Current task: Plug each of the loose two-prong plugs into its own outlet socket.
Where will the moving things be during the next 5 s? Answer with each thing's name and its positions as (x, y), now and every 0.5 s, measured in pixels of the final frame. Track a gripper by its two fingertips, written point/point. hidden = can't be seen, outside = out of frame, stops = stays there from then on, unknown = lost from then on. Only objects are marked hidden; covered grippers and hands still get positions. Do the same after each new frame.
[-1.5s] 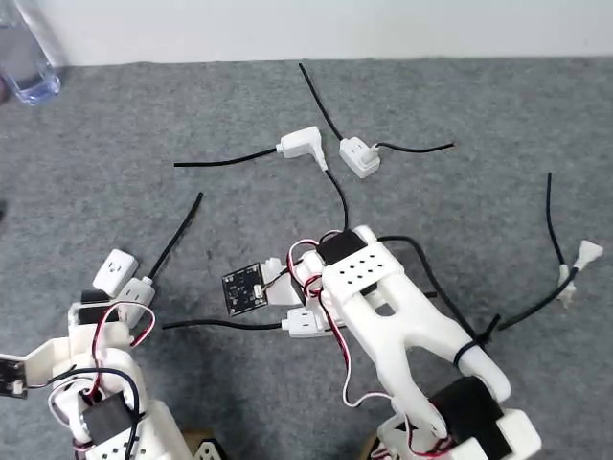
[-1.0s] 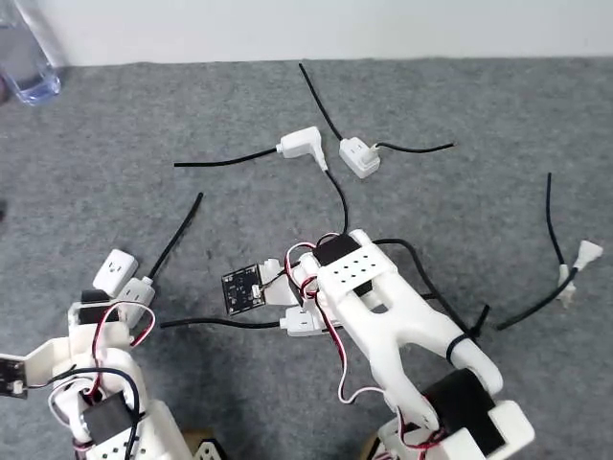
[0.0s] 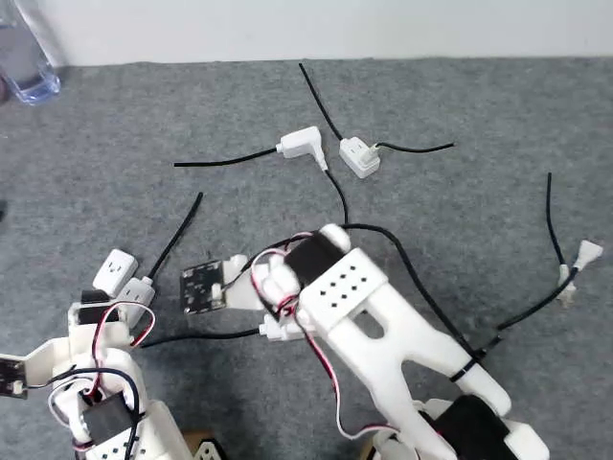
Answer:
white outlet socket with black cord: (284, 327) (284, 330) (284, 333) (284, 310) (284, 247) (313, 179) (347, 159) (344, 158) (343, 164) (344, 171) hidden
left gripper: (92, 291)/(103, 316) (92, 291)/(103, 316) (92, 291)/(103, 316) (92, 291)/(103, 316) (92, 291)/(103, 316) (92, 291)/(103, 316) (92, 291)/(103, 316) (92, 291)/(103, 316) (92, 291)/(103, 316) (92, 291)/(103, 316) (54, 282)/(83, 314)
right gripper: (300, 335)/(298, 315) (294, 342)/(292, 317) (288, 348)/(286, 319) (285, 326)/(285, 296) (282, 266)/(290, 236) (306, 195)/(327, 175) (336, 170)/(362, 158) (334, 169)/(360, 157) (331, 174)/(360, 159) (330, 179)/(363, 161) (318, 185)/(359, 159)

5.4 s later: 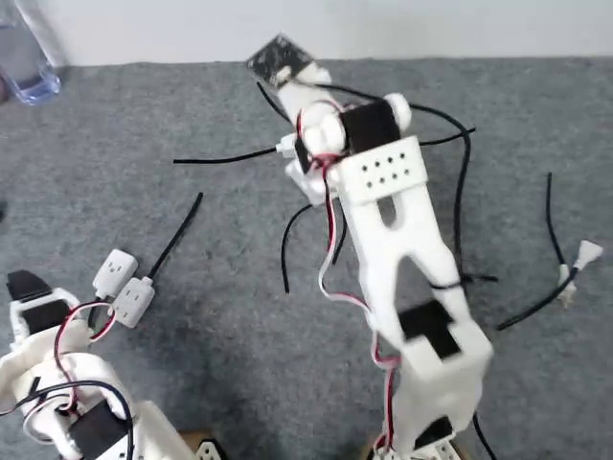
left gripper: (15, 273)/(63, 312) (31, 279)/(77, 312) (46, 284)/(91, 311) (59, 288)/(99, 307) (73, 290)/(106, 303) (75, 284)/(109, 301) (77, 277)/(112, 299) (79, 270)/(115, 297) (61, 232)/(104, 264) (66, 239)/(111, 261) (75, 248)/(117, 264)
right gripper: (306, 191)/(354, 156) (327, 245)/(381, 200) (348, 300)/(408, 243) (352, 305)/(410, 252) (352, 299)/(406, 252) stops

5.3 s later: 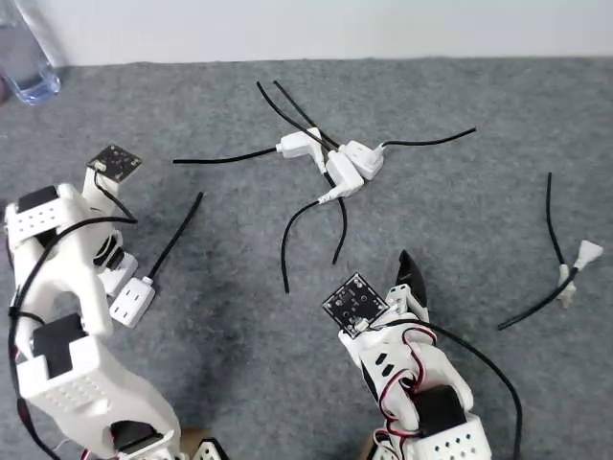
white outlet socket with black cord: (116, 275) (134, 274) (129, 279) (127, 280) (163, 260) (208, 255) (278, 303) (296, 321) (296, 321) (297, 321) (295, 327)
white outlet socket with black cord: (132, 301) (149, 309) stops
left gripper: (80, 252)/(121, 266) (116, 256)/(161, 265) (114, 263)/(156, 271) (116, 267)/(147, 279) (156, 246)/(184, 261) (207, 240)/(229, 260) (285, 287)/(292, 318) (303, 305)/(308, 337) (300, 305)/(307, 338) (298, 306)/(306, 339) (294, 312)/(303, 344)
right gripper: (351, 299)/(404, 251) (351, 299)/(404, 251) (351, 299)/(404, 251) (351, 299)/(404, 251) (370, 285)/(430, 245) (396, 269)/(464, 241) (442, 246)/(521, 247) stops

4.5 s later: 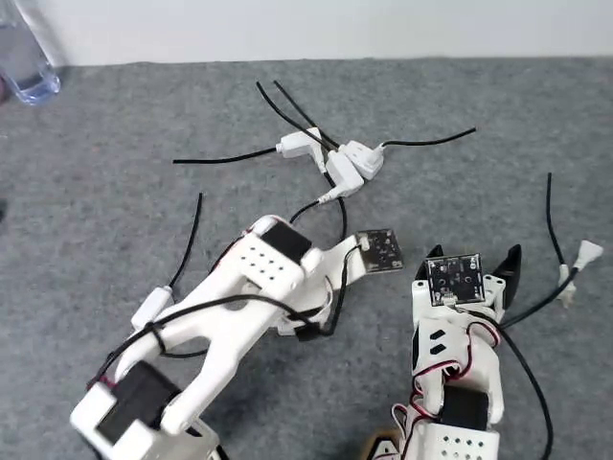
white outlet socket with black cord: (297, 321) (295, 327) (294, 330) (297, 322) (291, 321) (290, 303) (290, 294) (291, 294) (291, 294) (290, 296) (286, 301)
left gripper: (298, 306)/(306, 339) (294, 312)/(303, 344) (291, 315)/(301, 345) (289, 309)/(299, 340) (286, 306)/(296, 338) (279, 283)/(289, 312) (283, 273)/(298, 305) (281, 277)/(300, 310) (269, 287)/(289, 314) stops

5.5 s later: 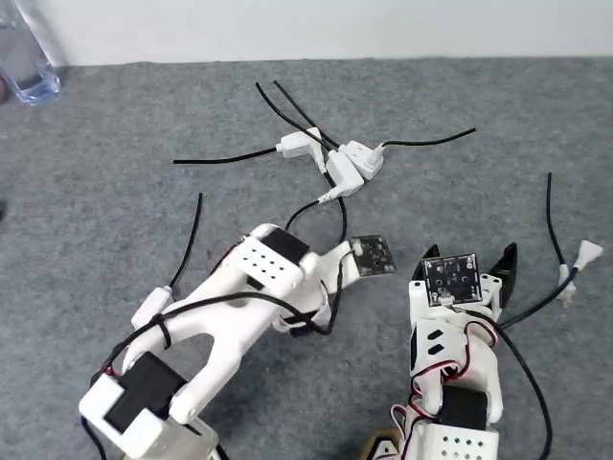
white outlet socket with black cord: (295, 316) (294, 328) (295, 336) (298, 334) (296, 328) stops
left gripper: (291, 302)/(301, 334) (292, 313)/(297, 346) (292, 320)/(294, 354) (289, 317)/(289, 352) (290, 295)/(294, 333) (289, 264)/(306, 301) (238, 248)/(273, 276) (193, 277)/(225, 300) (183, 289)/(215, 307) (175, 288)/(206, 304) (172, 287)/(203, 303)
right gripper: (436, 245)/(515, 243) (436, 245)/(515, 243) (436, 245)/(515, 243) (436, 245)/(515, 243) (437, 245)/(516, 243) (444, 249)/(521, 247) (481, 259)/(558, 262) (523, 249)/(602, 268) (546, 225)/(611, 255) (563, 221)/(611, 250) (575, 241)/(608, 264)

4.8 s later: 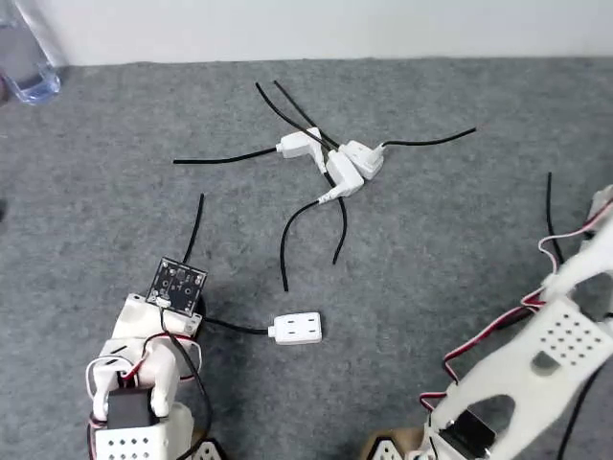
white two-prong plug with black cord: (586, 255) (586, 255) (586, 255) (586, 255) hidden (591, 247) hidden (465, 230) (451, 272) (430, 311) (408, 330)
right gripper: (579, 237)/(611, 264) (569, 246)/(603, 265) (571, 248)/(599, 263) (576, 249)/(596, 262) (578, 248)/(597, 261) (582, 241)/(601, 253) (578, 209)/(597, 219) (489, 229)/(500, 218) (441, 281)/(448, 261) (424, 321)/(429, 301) (408, 341)/(412, 320)

